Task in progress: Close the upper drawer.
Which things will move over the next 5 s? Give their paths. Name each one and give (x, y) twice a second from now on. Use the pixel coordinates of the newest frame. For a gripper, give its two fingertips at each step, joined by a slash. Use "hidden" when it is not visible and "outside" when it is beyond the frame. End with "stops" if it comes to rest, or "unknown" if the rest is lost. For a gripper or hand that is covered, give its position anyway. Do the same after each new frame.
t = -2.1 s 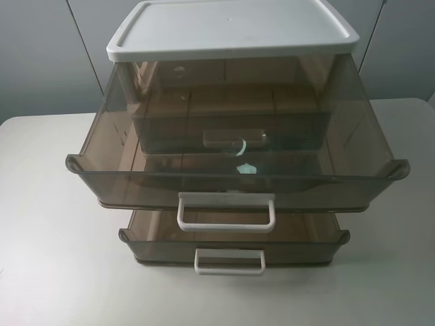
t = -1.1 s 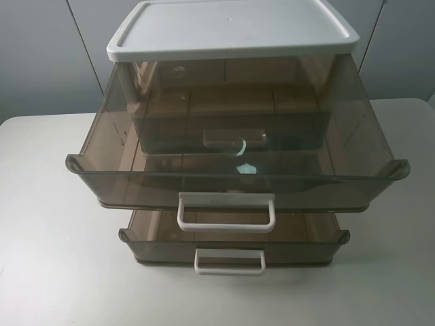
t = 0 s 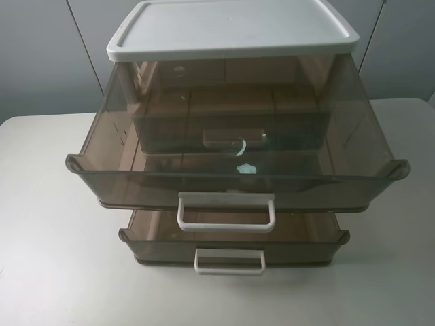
translucent brown drawer with white handle: (234, 129) (234, 129) (234, 129) (234, 129) (234, 129) (234, 129) (234, 129) (234, 129) (234, 127) (233, 116) (232, 106)
black robot gripper: outside outside (311, 27)/(272, 91) (225, 114)/(192, 219) (206, 176)/(190, 294) (210, 212)/(209, 325) (218, 230)/(218, 325) (228, 222)/(231, 324) (230, 207)/(233, 304) (234, 186)/(238, 281) (235, 165)/(239, 258)

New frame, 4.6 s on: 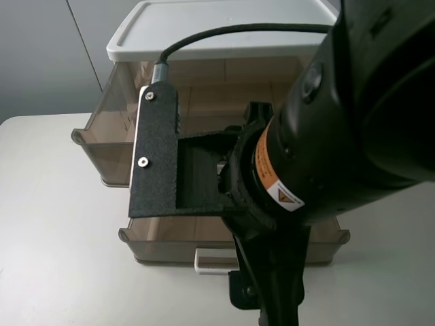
translucent brown drawer with white handle: (232, 113) (232, 103) (232, 94) (232, 85) (231, 79) (232, 74) (232, 70) (231, 67) stops
black robot gripper: (235, 180)/(239, 275) (236, 159)/(239, 252) (235, 138)/(239, 229) (233, 119)/(236, 207) (225, 104)/(227, 191) (225, 92)/(227, 178) (223, 85)/(224, 170) (218, 81)/(219, 164) (215, 77)/(215, 160) (214, 76)/(213, 158) (215, 75)/(211, 157)

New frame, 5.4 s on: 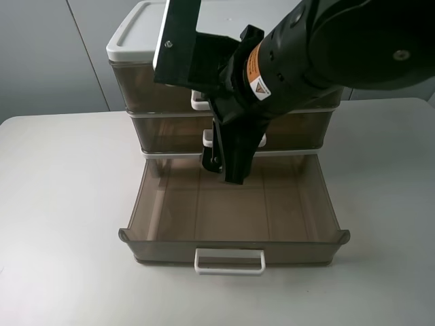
black robot gripper: (219, 75)/(211, 156) (220, 84)/(209, 168) (219, 98)/(212, 183) (214, 93)/(206, 176) (205, 90)/(200, 173) (207, 92)/(197, 175) (237, 78)/(207, 161) (367, 71)/(336, 167) outside outside outside

